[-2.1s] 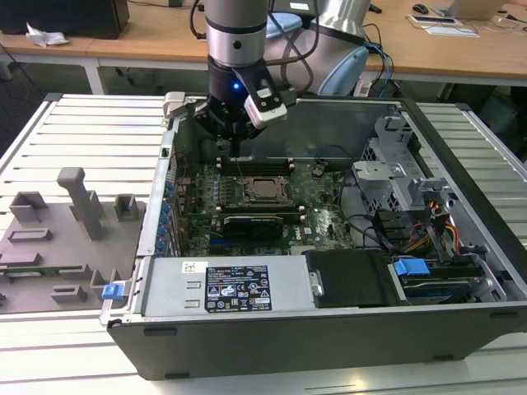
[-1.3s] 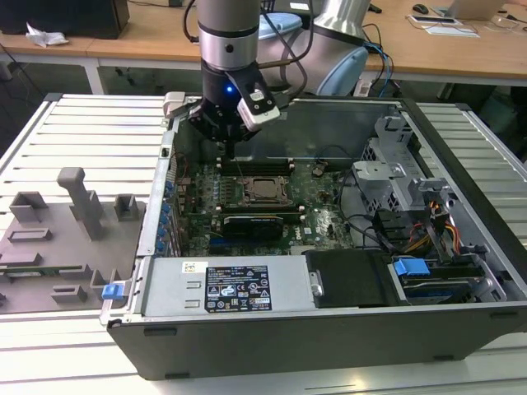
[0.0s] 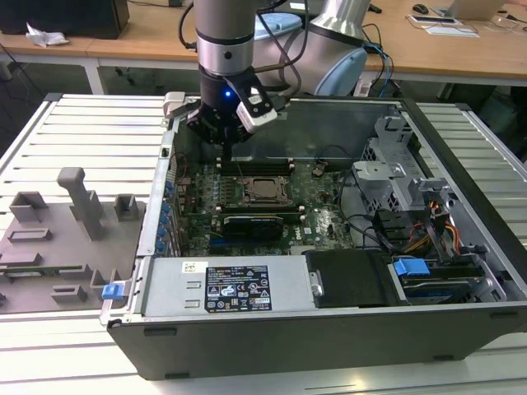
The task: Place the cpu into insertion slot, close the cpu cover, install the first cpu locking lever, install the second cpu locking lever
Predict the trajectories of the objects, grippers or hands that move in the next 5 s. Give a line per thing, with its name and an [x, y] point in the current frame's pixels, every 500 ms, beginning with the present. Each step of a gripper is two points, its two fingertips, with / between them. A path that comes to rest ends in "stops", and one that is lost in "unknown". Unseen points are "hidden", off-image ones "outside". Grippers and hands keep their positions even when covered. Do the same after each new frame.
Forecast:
metal CPU locking lever: [239, 167] [239, 167] [239, 167] [240, 167] [242, 167] [245, 167] [248, 167] [260, 170] stops
gripper: [226, 159]/[226, 159] [227, 157]/[227, 157] [228, 156]/[228, 156] [230, 156]/[230, 156] [233, 156]/[233, 156] [236, 156]/[236, 156] [241, 157]/[240, 157] [246, 157]/[245, 157] stops

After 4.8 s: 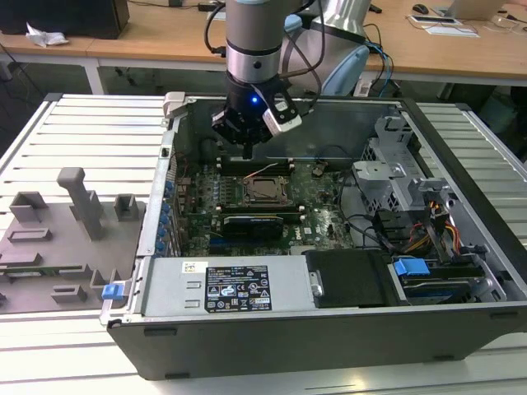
gripper: [247, 157]/[246, 157] [247, 159]/[247, 159] [248, 161]/[248, 161] [250, 162]/[249, 162] [256, 164]/[256, 164] [261, 166]/[260, 166] stops

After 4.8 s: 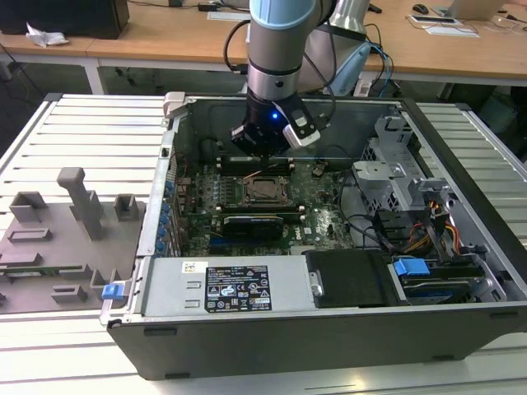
gripper: [262, 168]/[262, 168] [263, 169]/[263, 169] [265, 169]/[264, 169] [268, 169]/[267, 169] [269, 169]/[269, 169] [270, 171]/[270, 171] stops

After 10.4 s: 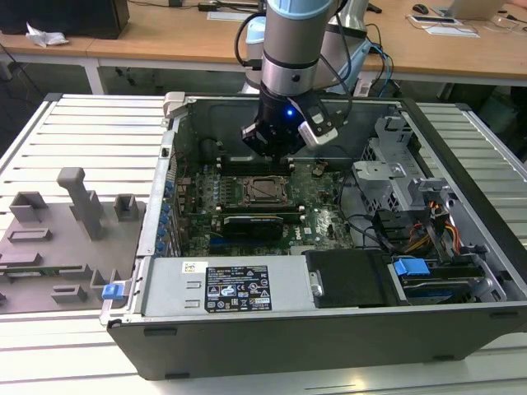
gripper: [274, 169]/[274, 169] [274, 170]/[274, 170] [274, 171]/[274, 171] [274, 173]/[274, 173] [275, 174]/[274, 174] [275, 175]/[275, 175] [275, 176]/[275, 176] [275, 177]/[275, 177] stops

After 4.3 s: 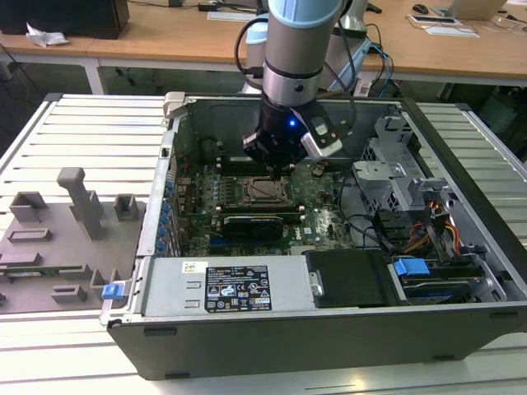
gripper: [275, 178]/[275, 178] [276, 180]/[275, 180] [276, 181]/[276, 181] [276, 182]/[276, 182] [276, 184]/[276, 184] [277, 185]/[276, 185] [277, 188]/[277, 188] [278, 187]/[277, 187] [277, 188]/[277, 188] [273, 189]/[273, 189] [268, 189]/[268, 189]

